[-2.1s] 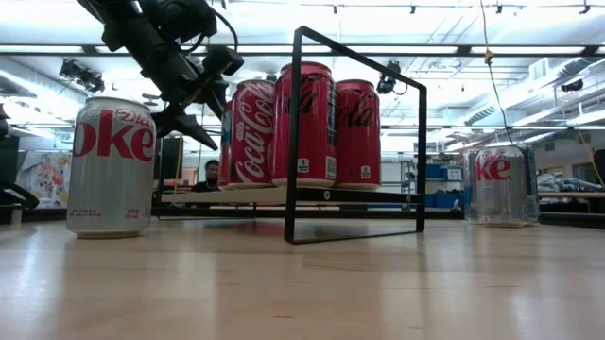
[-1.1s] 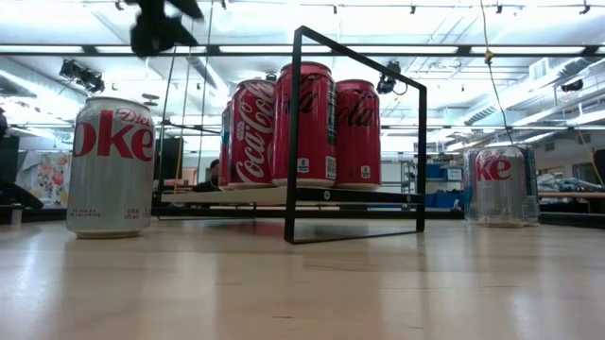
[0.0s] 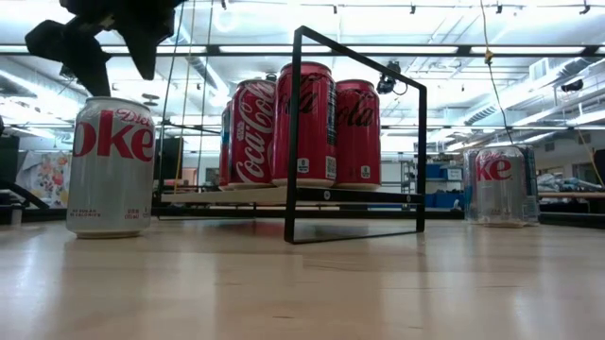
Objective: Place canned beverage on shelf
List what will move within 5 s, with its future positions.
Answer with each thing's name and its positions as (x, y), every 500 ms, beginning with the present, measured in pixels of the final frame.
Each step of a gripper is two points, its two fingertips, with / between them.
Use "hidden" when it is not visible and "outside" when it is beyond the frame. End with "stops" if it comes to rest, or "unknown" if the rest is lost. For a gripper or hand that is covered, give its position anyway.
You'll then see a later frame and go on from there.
silver Diet Coke can: (111, 167) (112, 167) (115, 167) (116, 167) (117, 168) (138, 157) (166, 143) (194, 128) (207, 142) (210, 146) (211, 149)
robot's left gripper: (107, 103)/(149, 78) (103, 120)/(163, 94) (93, 151)/(161, 137) (90, 171)/(157, 164) (100, 172)/(149, 166) (134, 151)/(165, 138) (160, 125)/(173, 105) (194, 132)/(199, 118) (208, 150)/(213, 137) (220, 148)/(224, 137) (214, 161)/(220, 151)
robot's right gripper: outside outside outside outside outside outside outside/(399, 8) (365, 3)/(381, 29) stops

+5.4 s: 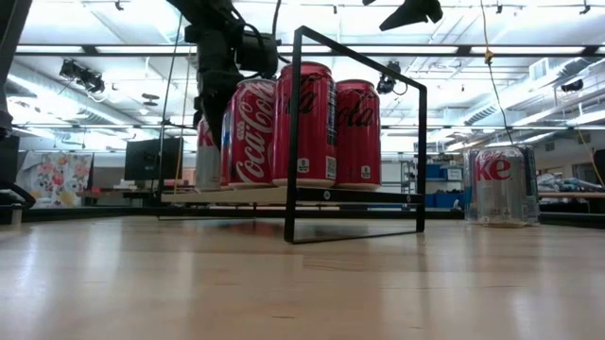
robot's left gripper: (216, 163)/(222, 153) (211, 152)/(219, 134) (211, 152)/(219, 133) (211, 152)/(218, 136) (214, 150)/(222, 135) (210, 150)/(221, 133) (219, 127)/(231, 108) (249, 117)/(268, 91) (261, 113)/(279, 87) (259, 114)/(275, 89) (254, 116)/(269, 92)
robot's right gripper: (364, 5)/(381, 29) (364, 5)/(381, 29) (364, 4)/(380, 29) (364, 4)/(380, 29) (363, 3)/(379, 28) (363, 3)/(379, 28) (363, 3)/(379, 28) (379, 25)/(394, 47) (453, 94)/(473, 104) (466, 118)/(490, 122) (501, 146)/(530, 149)

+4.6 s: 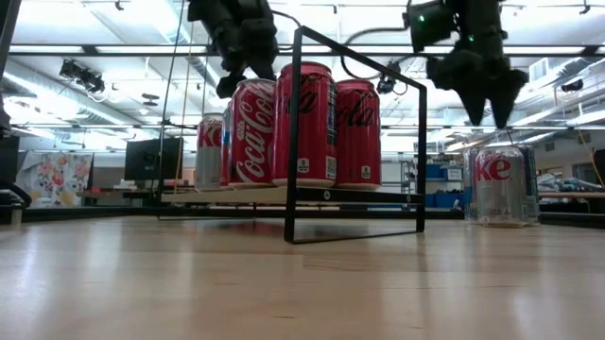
silver Diet Coke can: (500, 187) (500, 187) (500, 187) (496, 186) (476, 175) (452, 161) (429, 146) (379, 133) hidden hidden hidden
robot's left gripper: (259, 114)/(274, 90) (254, 116)/(269, 92) (252, 117)/(266, 93) (252, 117)/(266, 93) (249, 118)/(263, 94) (242, 114)/(253, 89) (236, 100)/(248, 77) (231, 57)/(243, 33) (213, 33)/(229, 6) (184, 37)/(194, 3) (175, 57)/(184, 26)
robot's right gripper: (477, 125)/(502, 128) (503, 153)/(533, 155) (494, 166)/(532, 169) (479, 173)/(516, 177) (475, 179)/(509, 181) (476, 168)/(504, 171) (422, 137)/(450, 143) (370, 120)/(392, 128) (328, 120)/(348, 131) (300, 117)/(325, 129) (301, 110)/(328, 122)

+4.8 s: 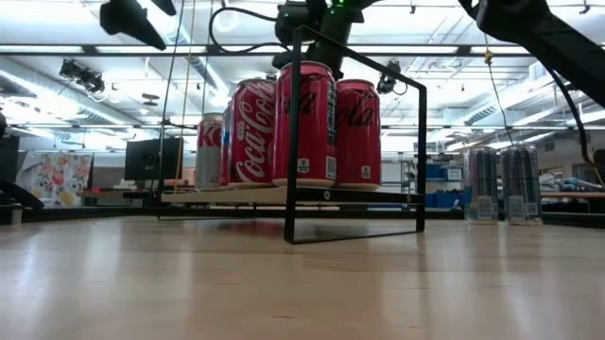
silver Diet Coke can: hidden (320, 89) (320, 63) (317, 62) (314, 61) (307, 62) (301, 62) (289, 59) (270, 59) stops
robot's left gripper: (166, 50)/(175, 16) (229, 68)/(239, 42) (281, 81)/(298, 66) (296, 82)/(315, 71) (301, 78)/(319, 66) (303, 72)/(320, 61) (301, 73)/(317, 62) (289, 71)/(305, 59) (272, 70)/(287, 60) (261, 77)/(276, 66) (264, 67)/(279, 52)
robot's right gripper: (297, 120)/(324, 130) (310, 78)/(334, 95) (314, 47)/(333, 72) (311, 44)/(330, 70) (308, 44)/(328, 70) (298, 47)/(319, 73) (292, 43)/(314, 72) (296, 24)/(317, 56) (287, 10)/(305, 38) (306, 17)/(321, 42) (279, 16)/(294, 42)

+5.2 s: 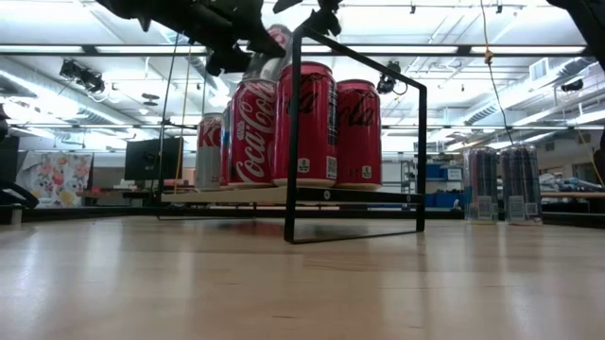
robot's left gripper: (268, 68)/(284, 54) (270, 65)/(286, 53) (270, 63)/(286, 52) (271, 56)/(288, 43) (271, 56)/(288, 43) (268, 62)/(289, 48) (235, 62)/(253, 48) (219, 55)/(237, 32) (213, 48)/(231, 17) stops
robot's right gripper: (275, 10)/(291, 36) (261, 13)/(279, 42) (259, 28)/(279, 54) (259, 30)/(277, 55) (259, 31)/(275, 53) (260, 32)/(276, 55) (261, 35)/(277, 56) (252, 64)/(270, 82) (253, 103)/(273, 118) (265, 121)/(283, 134) (261, 130)/(278, 142)

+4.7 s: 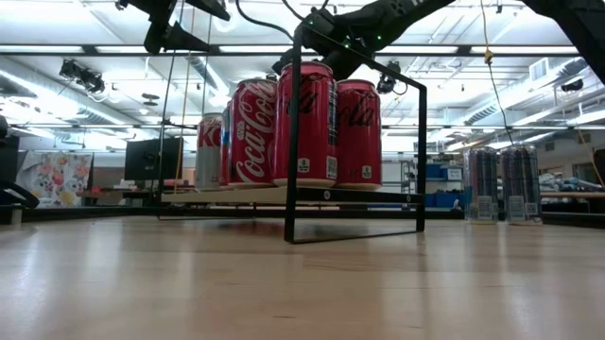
robot's left gripper: (212, 50)/(230, 19) (211, 52)/(230, 21) (212, 52)/(230, 20) (212, 52)/(230, 20) (212, 51)/(230, 20) (212, 52)/(230, 20) (212, 51)/(230, 20) (212, 51)/(229, 21) (212, 51)/(229, 21) (192, 82)/(210, 52) (146, 119)/(173, 103)
robot's right gripper: (264, 121)/(281, 134) (255, 128)/(272, 140) (256, 132)/(273, 144) (254, 129)/(273, 145) (250, 120)/(272, 142) (255, 117)/(277, 139) (280, 131)/(305, 147) (291, 147)/(316, 158) (287, 154)/(311, 167) stops

